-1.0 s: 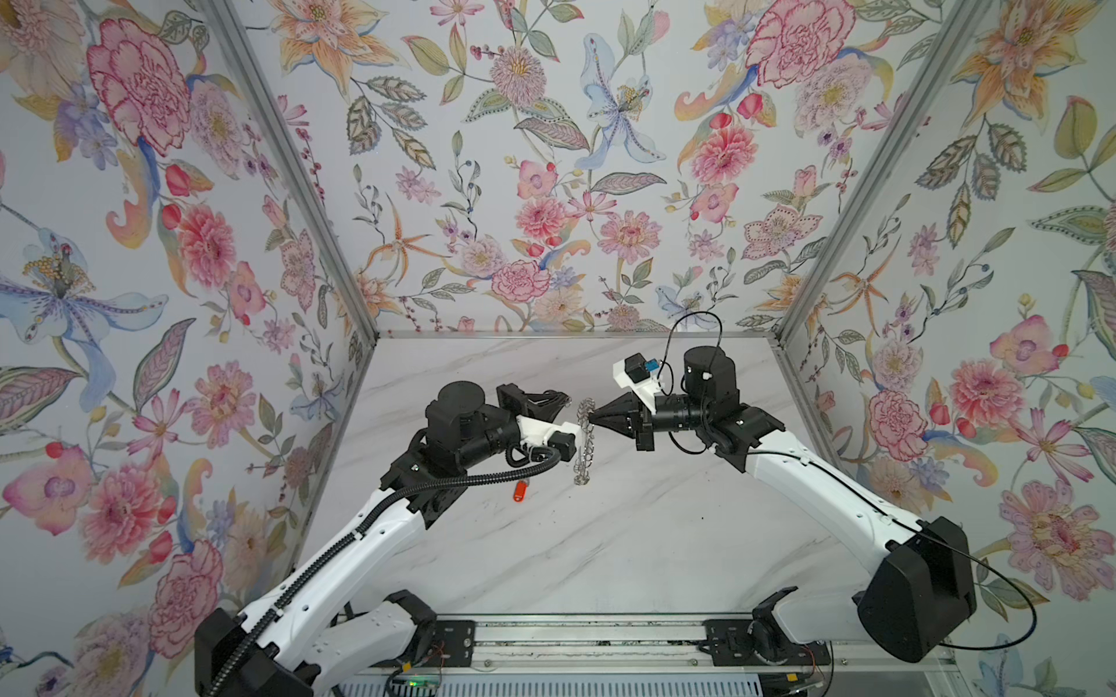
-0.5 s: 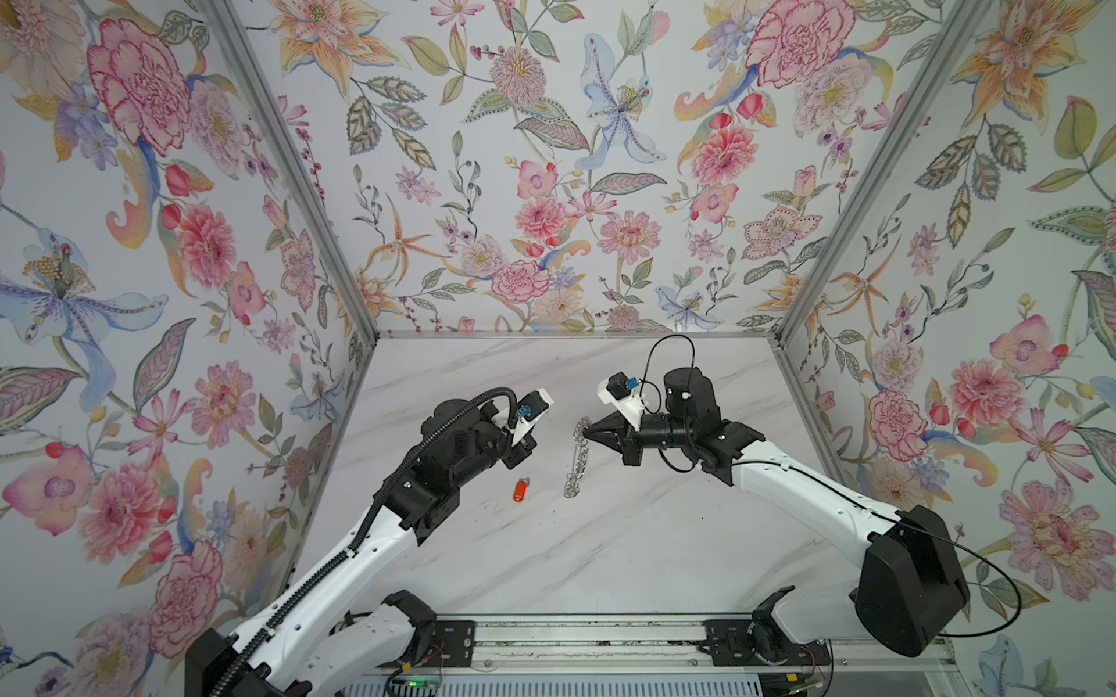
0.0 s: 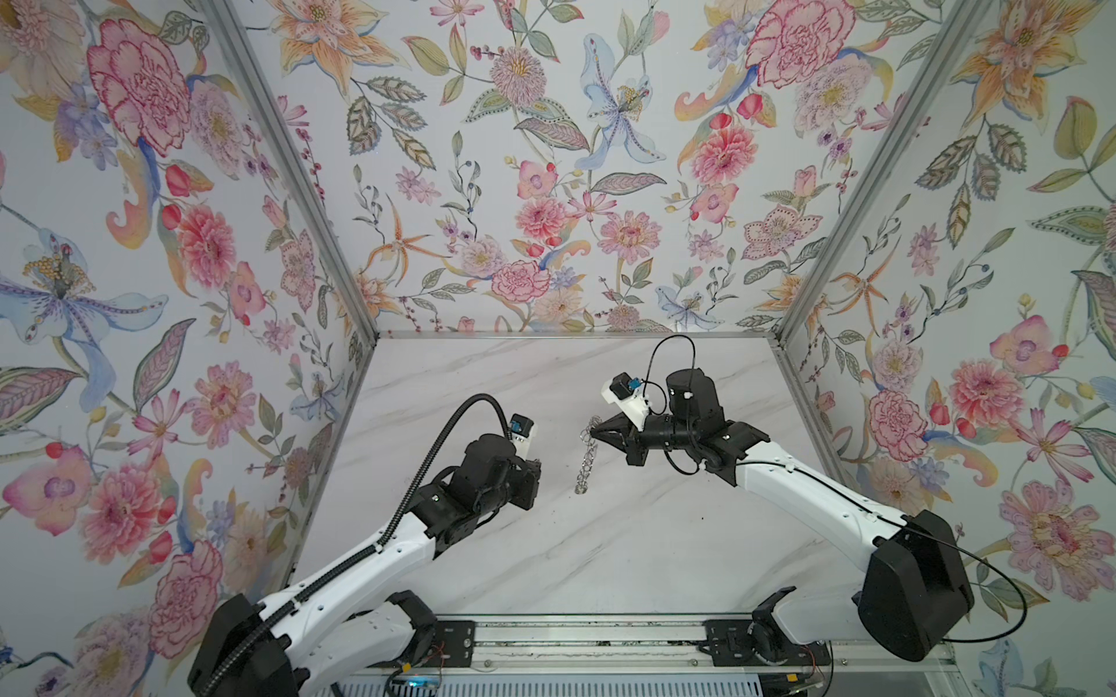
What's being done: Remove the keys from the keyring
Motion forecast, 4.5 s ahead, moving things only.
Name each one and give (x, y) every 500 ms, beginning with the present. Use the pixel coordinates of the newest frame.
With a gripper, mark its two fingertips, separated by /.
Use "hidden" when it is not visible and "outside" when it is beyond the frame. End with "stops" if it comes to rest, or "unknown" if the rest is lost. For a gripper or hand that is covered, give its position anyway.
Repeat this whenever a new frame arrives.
large metal keyring disc: (588, 455) (602, 455) (605, 455) (611, 460) (628, 488) (632, 496) (623, 493) stops
robot's left gripper: (538, 466)/(540, 467) (542, 503)/(544, 503) (539, 494)/(547, 494) (535, 483)/(554, 482) (528, 458)/(561, 457) (518, 451)/(554, 449) (508, 457)/(546, 455) (495, 452)/(535, 452) (415, 441)/(460, 434) (401, 431)/(445, 425)
robot's right gripper: (593, 431)/(593, 431) (607, 431)/(607, 431) (612, 434)/(612, 434) (617, 437)/(617, 437) (636, 465)/(636, 465) (625, 464)/(625, 464) (603, 459)/(603, 459) (596, 460)/(605, 455) (658, 444)/(694, 432) (700, 432)/(742, 427)

